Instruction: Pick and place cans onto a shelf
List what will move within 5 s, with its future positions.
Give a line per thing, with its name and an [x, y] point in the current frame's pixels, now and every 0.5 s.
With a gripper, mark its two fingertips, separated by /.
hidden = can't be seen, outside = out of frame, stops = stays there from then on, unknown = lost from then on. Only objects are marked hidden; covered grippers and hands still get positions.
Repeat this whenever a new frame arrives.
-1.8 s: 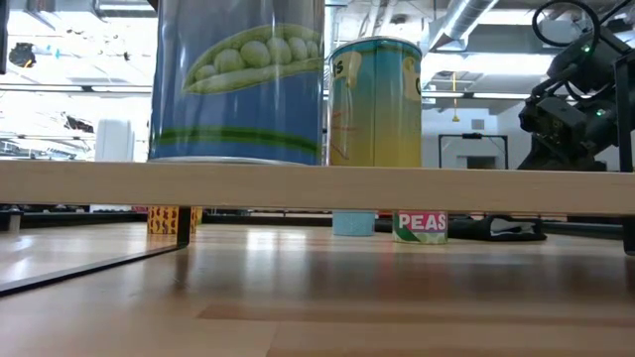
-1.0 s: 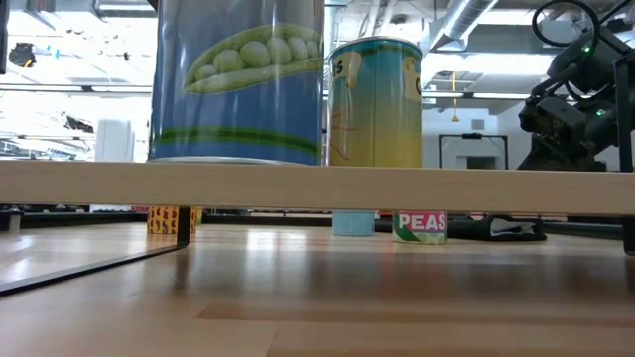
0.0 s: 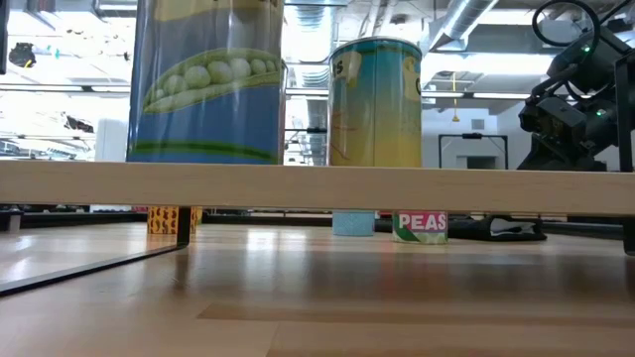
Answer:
robot's left gripper: outside outside [319, 13]/[319, 13] [397, 33]/[397, 33] [317, 62]/[317, 62] [269, 89]/[269, 89] [255, 78]/[255, 78] [256, 72]/[256, 72] [320, 75]/[320, 75] [450, 46]/[450, 46] [462, 66]/[462, 66]

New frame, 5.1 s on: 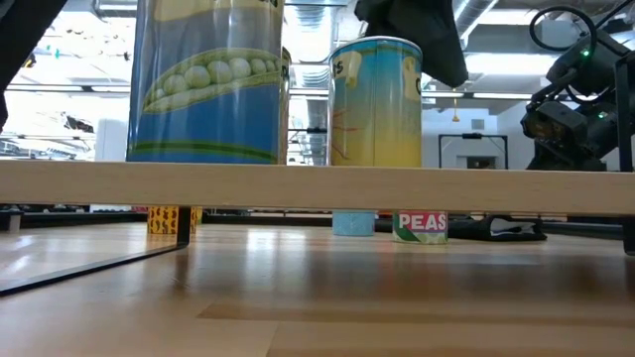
teal and yellow can: [375, 105] [357, 104] stops
robot's left gripper: [460, 67]/[460, 67] [438, 79]/[438, 79] [373, 16]/[373, 16] [251, 95]/[251, 95] [213, 144]/[213, 144] [213, 167]/[213, 167] [220, 153]/[220, 153] [201, 171]/[201, 171] [207, 180]/[213, 180] [201, 190]/[213, 191] [198, 192]/[211, 193]
robot's right gripper: [510, 191]/[511, 193] [510, 191]/[511, 193] [482, 142]/[482, 146] [468, 70]/[467, 74] [469, 96]/[469, 100] [470, 113]/[470, 116] [478, 136]/[478, 139] [478, 142]/[479, 145] [482, 150]/[482, 152] [488, 160]/[489, 163] [490, 164]/[491, 166]

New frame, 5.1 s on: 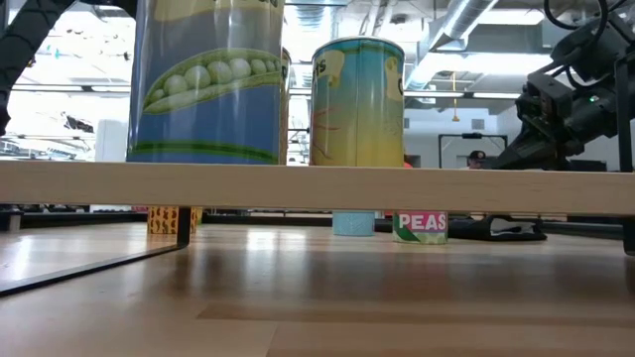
short orange Mom's can: [181, 213] [181, 213] [180, 213] [194, 198] [270, 129] [286, 147] [394, 46] [473, 50] [553, 69] [523, 91] [534, 125]
robot's left gripper: [198, 192]/[211, 193] [197, 198]/[210, 201] [194, 204]/[207, 207] [199, 204]/[200, 204] [225, 171]/[225, 171] [305, 126]/[305, 126] [398, 16]/[398, 16] [483, 4]/[483, 4] [559, 2]/[559, 2] [530, 29]/[530, 29] [514, 50]/[520, 42]
robot's right gripper: [490, 164]/[491, 166] [490, 164]/[491, 166] [491, 164]/[492, 167] [492, 165]/[493, 168] [496, 172]/[497, 175] [496, 172]/[497, 175] [496, 172]/[497, 175] [479, 144]/[480, 147] [471, 118]/[471, 121] stops

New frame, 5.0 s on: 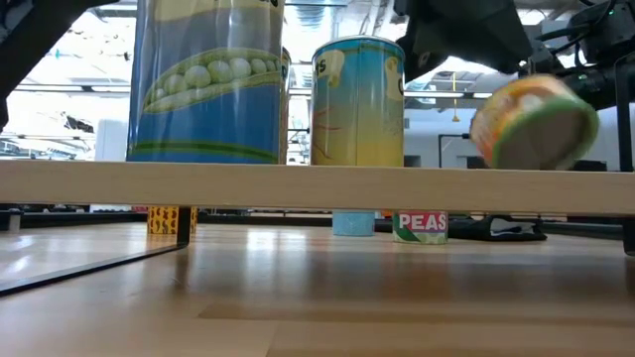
short orange Mom's can: [534, 125] [546, 155] stops
yellow can with dark pattern: [172, 203] [172, 203] [172, 203] [172, 203] [172, 203] [189, 203] [286, 206] [310, 207] stops
robot's left gripper: [514, 50]/[520, 42] [522, 8]/outside [361, 30]/[365, 26] [253, 73]/[254, 73] [172, 143]/[175, 142] [143, 196]/[143, 196] [281, 155]/[281, 155] [251, 88]/[251, 88] [211, 73]/[211, 73] [208, 46]/[208, 46] [217, 52]/[217, 52]
robot's right gripper: [471, 119]/[472, 122] [470, 81]/[469, 85] outside outside [441, 6]/[441, 11] [425, 33]/[426, 37] [428, 35]/[428, 40] [445, 37]/[444, 41] [466, 72]/[463, 76] [497, 112]/[496, 113] [501, 108]/[500, 109]

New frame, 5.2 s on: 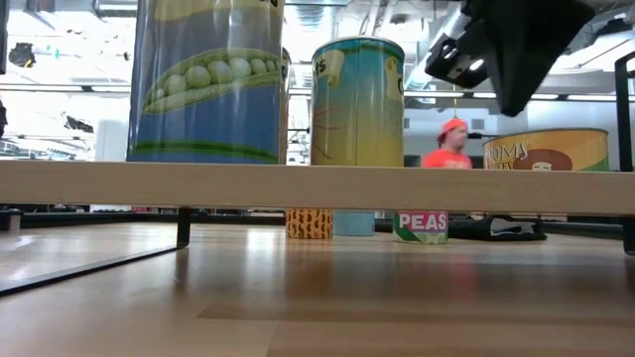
short orange Mom's can: [546, 155] [546, 155] [546, 155] [546, 155] [546, 155] [548, 155] [563, 161] [585, 170] [608, 176] [627, 177] [627, 177]
robot's left gripper: [225, 56]/[225, 56] [237, 58]/[237, 58] stops
robot's right gripper: [515, 104]/[511, 107] [518, 96]/[514, 99] [525, 115]/[520, 118] [536, 137]/[532, 140] [537, 138]/[533, 141] [544, 150]/[540, 152] [573, 167]/[568, 169] [583, 171]/[579, 173] [608, 172]/[604, 173] outside/[630, 170] [597, 111]/[592, 113]

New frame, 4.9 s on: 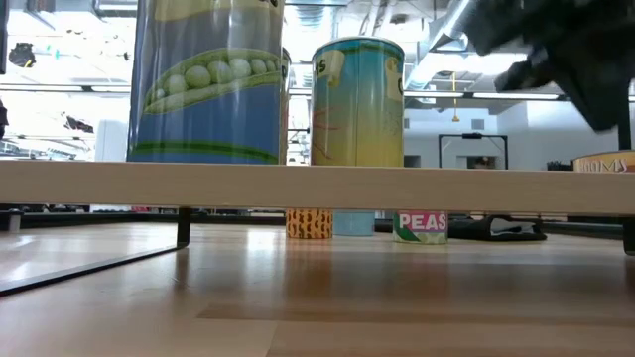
short light blue can: [353, 219] [353, 219] [353, 219] [353, 219] [359, 220] [357, 221] [354, 221] [408, 139] [462, 57] [617, 91] hidden
robot's right gripper: [614, 130]/[610, 132] [421, 105]/[420, 107] [356, 150]/[357, 155] [352, 209]/[359, 215] [349, 204]/[353, 208] [351, 198]/[354, 201] [362, 233]/[364, 235] [400, 167]/[400, 167] [454, 62]/[454, 62] [601, 92]/[601, 92] outside

